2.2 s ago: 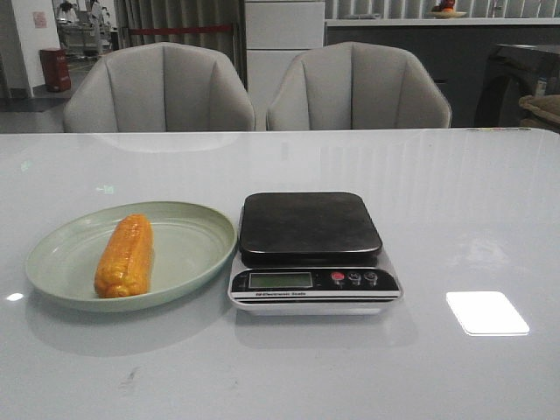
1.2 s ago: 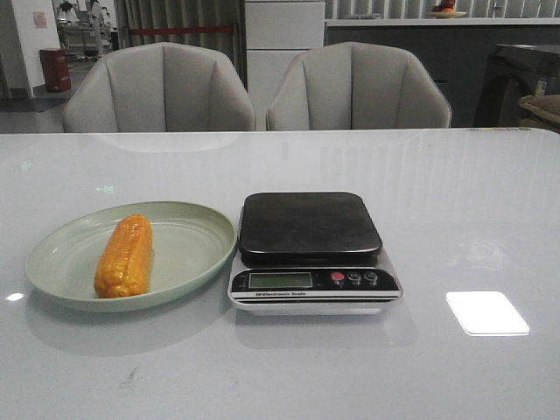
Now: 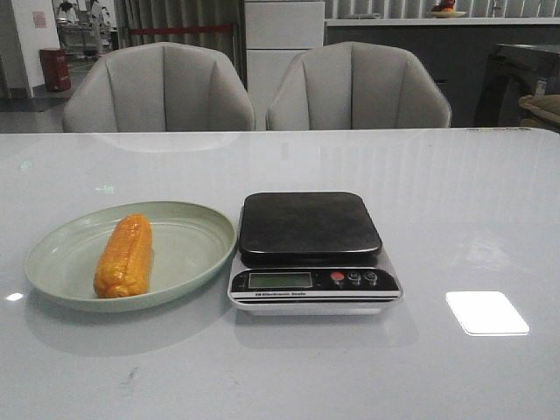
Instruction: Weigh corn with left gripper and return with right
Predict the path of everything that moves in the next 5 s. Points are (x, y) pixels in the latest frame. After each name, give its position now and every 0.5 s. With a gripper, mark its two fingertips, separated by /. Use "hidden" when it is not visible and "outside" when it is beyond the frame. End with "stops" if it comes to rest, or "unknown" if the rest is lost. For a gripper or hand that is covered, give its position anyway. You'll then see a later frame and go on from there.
orange corn cob: (124, 256) (124, 256) (124, 256) (124, 256) (141, 223) (230, 204) (289, 208) stops
robot's left gripper: outside outside (6, 199)/(72, 200) (99, 252)/(157, 250) (137, 253)/(166, 251) (251, 221)/(280, 218) (290, 223)/(336, 213) (272, 186)/(323, 175) (128, 122)/(186, 112) outside outside

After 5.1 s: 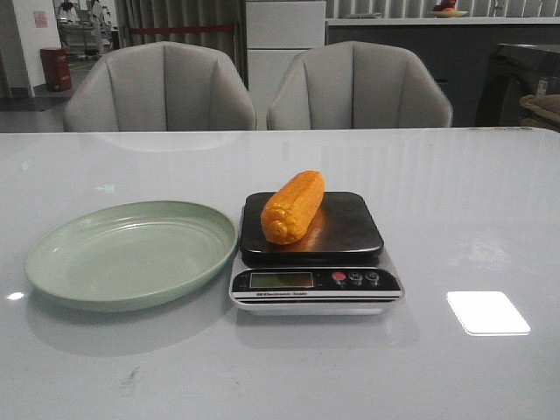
orange corn cob: (292, 207) (292, 207) (292, 207) (292, 207) (292, 207) (292, 207) (291, 208) (289, 209) (270, 210) (186, 219) (122, 254)
robot's right gripper: outside outside outside (490, 68)/outside (296, 111)/(360, 117) (272, 171)/(322, 177) (272, 180)/(321, 189) (265, 208)/(314, 213) (264, 243)/(309, 245) (142, 243)/(193, 248) (91, 256)/(159, 267)

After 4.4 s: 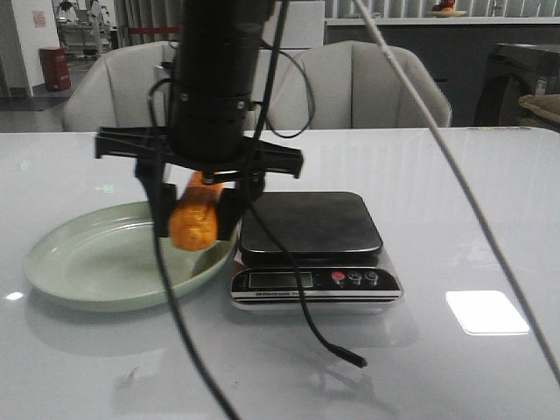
orange corn cob: (197, 213) (122, 254) (121, 255) stops
robot's right gripper: (171, 243)/(221, 248) (88, 257)/(153, 267) (132, 185)/(205, 192) (359, 56)/(431, 55) (539, 29)/outside outside outside outside stops

